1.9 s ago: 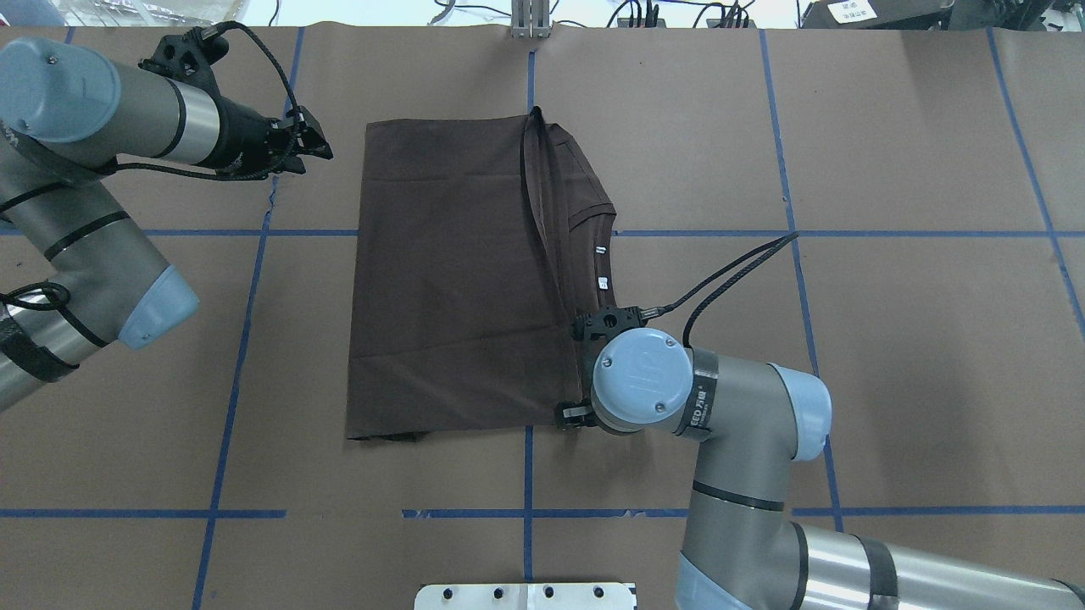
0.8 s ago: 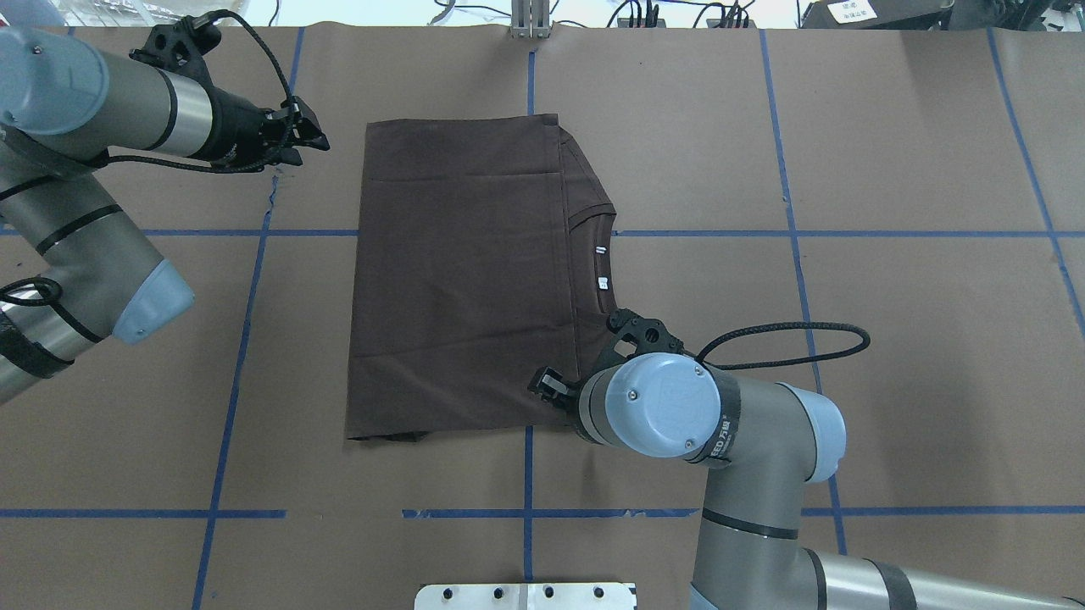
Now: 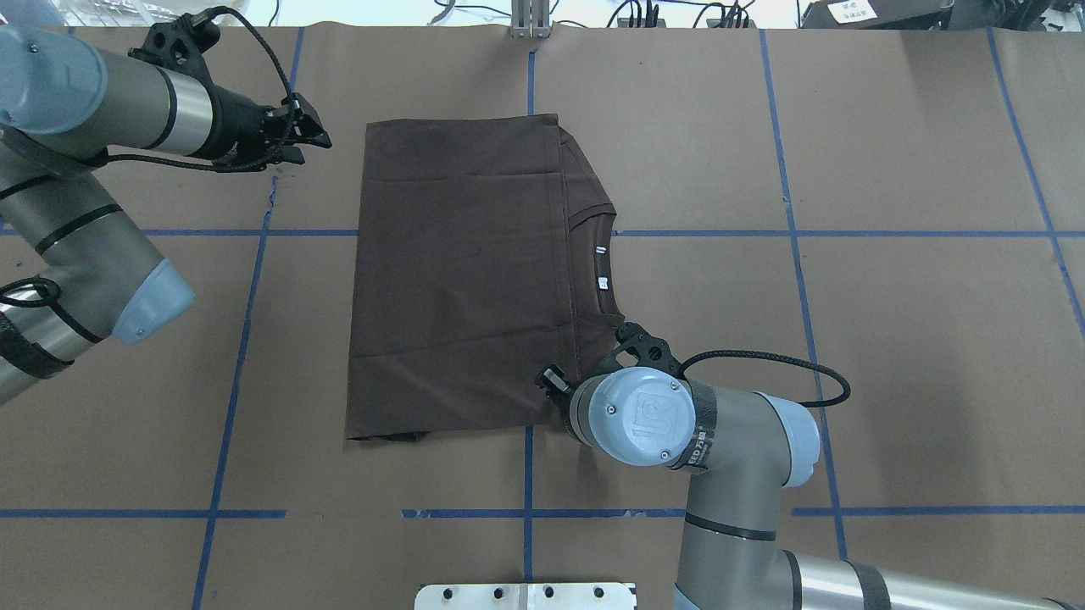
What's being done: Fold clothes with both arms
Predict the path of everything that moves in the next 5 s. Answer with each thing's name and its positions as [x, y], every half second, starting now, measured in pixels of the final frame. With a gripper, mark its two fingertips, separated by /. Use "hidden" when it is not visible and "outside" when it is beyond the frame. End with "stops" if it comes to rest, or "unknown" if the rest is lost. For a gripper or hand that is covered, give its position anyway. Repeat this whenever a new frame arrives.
dark brown T-shirt: [475, 276] [475, 276] [475, 276] [475, 276] [484, 285] [500, 312] [517, 350] stops
robot's left gripper: [303, 157]/[328, 142] [304, 157]/[328, 141] [304, 156]/[329, 141] [302, 158]/[327, 142] [303, 158]/[328, 141] [343, 209]/[366, 188] [374, 362]/[399, 339] [383, 480]/[412, 457] [374, 538]/[403, 515] [380, 545]/[402, 527] [384, 540]/[404, 525]
robot's right gripper: [554, 393]/[591, 427] [558, 386]/[593, 419] [558, 392]/[578, 411] [564, 400]/[570, 406] [572, 402]/[574, 404] [599, 429]/[601, 431] [610, 482]/[612, 484] stops

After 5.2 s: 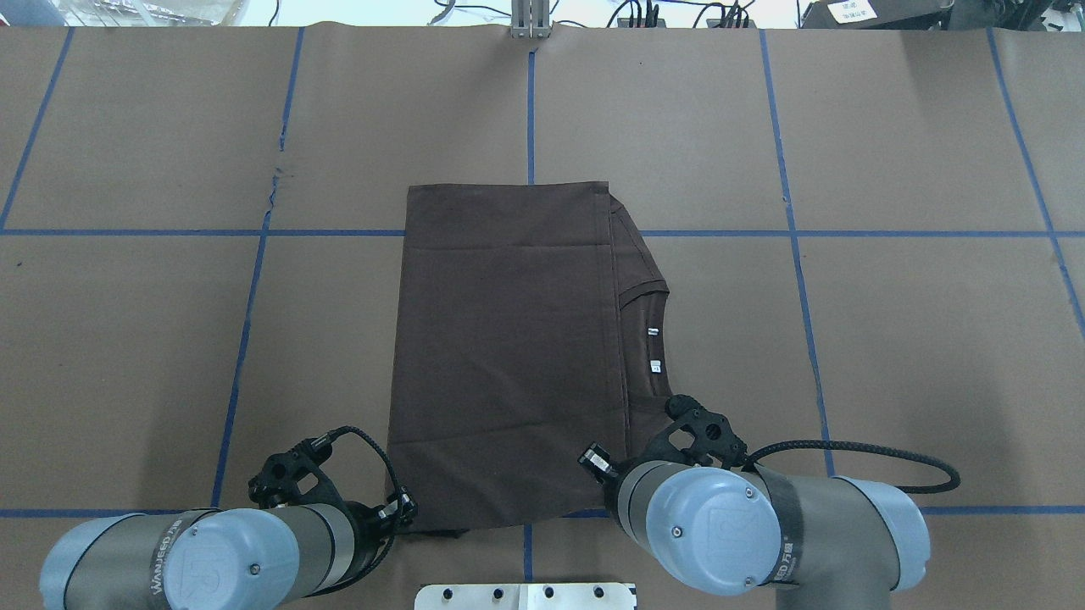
dark brown T-shirt: [520, 356] [520, 356] [520, 356] [520, 356] [520, 356] [522, 357] [536, 370] [540, 340] [546, 314] [547, 290] [542, 276]
robot's left gripper: [383, 537]/[407, 518] [392, 518]/[416, 499] [380, 523]/[405, 500] [380, 545]/[406, 521] [396, 542]/[406, 533] [407, 519]/[408, 518] [408, 521]/[408, 520] [419, 443]/[419, 443] [430, 285]/[431, 284] [418, 203]/[419, 202] [347, 139]/[389, 121]
robot's right gripper: [612, 484]/[614, 486] [612, 484]/[614, 486] [612, 483]/[614, 485] [612, 483]/[614, 485] [611, 482]/[613, 484] [611, 482]/[613, 484] [627, 488]/[629, 490] [636, 406]/[638, 408] [626, 287]/[627, 289] [609, 212]/[611, 214] [638, 121]/[668, 145]

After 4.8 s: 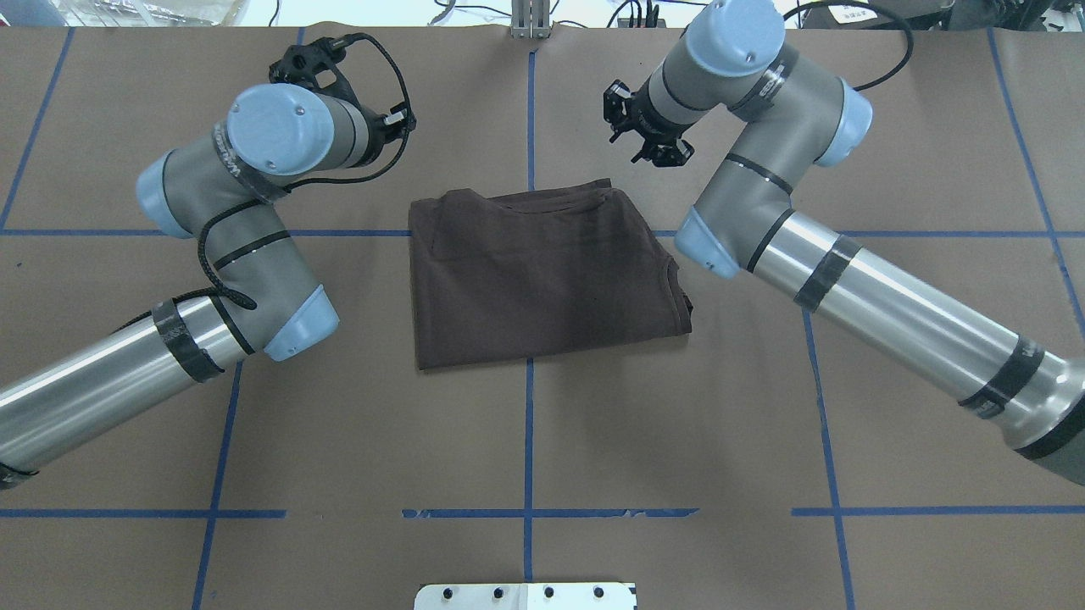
robot's left gripper: [372, 147]/[399, 134] [258, 140]/[319, 127] outside/[59, 111] outside outside outside outside outside outside outside outside
robot's right gripper: [618, 144]/[635, 160] [708, 106]/[758, 139] [919, 114]/[978, 124] outside outside outside outside outside outside outside outside

